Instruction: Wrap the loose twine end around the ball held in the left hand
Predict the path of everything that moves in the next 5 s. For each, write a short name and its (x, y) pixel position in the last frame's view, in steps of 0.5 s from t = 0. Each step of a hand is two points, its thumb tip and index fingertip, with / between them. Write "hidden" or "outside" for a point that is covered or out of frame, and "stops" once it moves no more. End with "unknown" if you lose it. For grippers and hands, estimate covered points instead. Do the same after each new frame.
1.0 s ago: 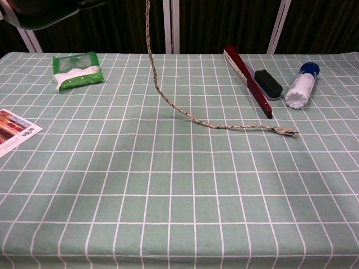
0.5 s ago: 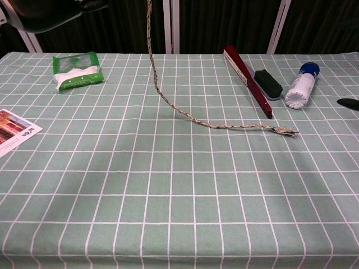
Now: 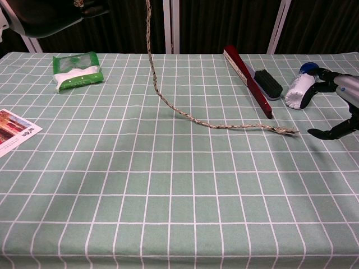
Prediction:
beige twine ball with loose end: (178, 100) (177, 99) (177, 99) (177, 99) (177, 99) (181, 96) (182, 81) (147, 17) (179, 19) (174, 14) hidden
left robot hand: (111, 0)/(126, 0) (109, 0)/(123, 0) (109, 0)/(123, 0) (108, 0)/(122, 0) (109, 0)/(123, 0) (104, 0)/(118, 0) (107, 0)/(115, 0) (134, 16)/(130, 2) (168, 24)/(161, 9) (167, 3)/(171, 0) (151, 0)/(157, 0)
right robot hand: (309, 131)/(302, 107) (285, 133)/(282, 118) (278, 136)/(276, 123) (277, 134)/(278, 127) (278, 132)/(281, 127) (288, 113)/(292, 107) (308, 49)/(310, 40) outside outside outside outside

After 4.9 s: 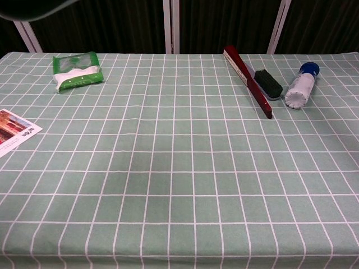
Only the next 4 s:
beige twine ball with loose end: hidden hidden (340, 11) (314, 3) (104, 1) (140, 13) (167, 34) (154, 17) hidden
left robot hand: (151, 0)/(157, 0) outside outside (81, 0)/(90, 0) (87, 0)/(93, 0) (135, 20)/(127, 0) (155, 53)/(148, 18) (150, 11)/(149, 0) (140, 0)/(146, 0)
right robot hand: outside (292, 0)/(289, 0) (339, 0)/(339, 0) outside outside outside outside outside outside

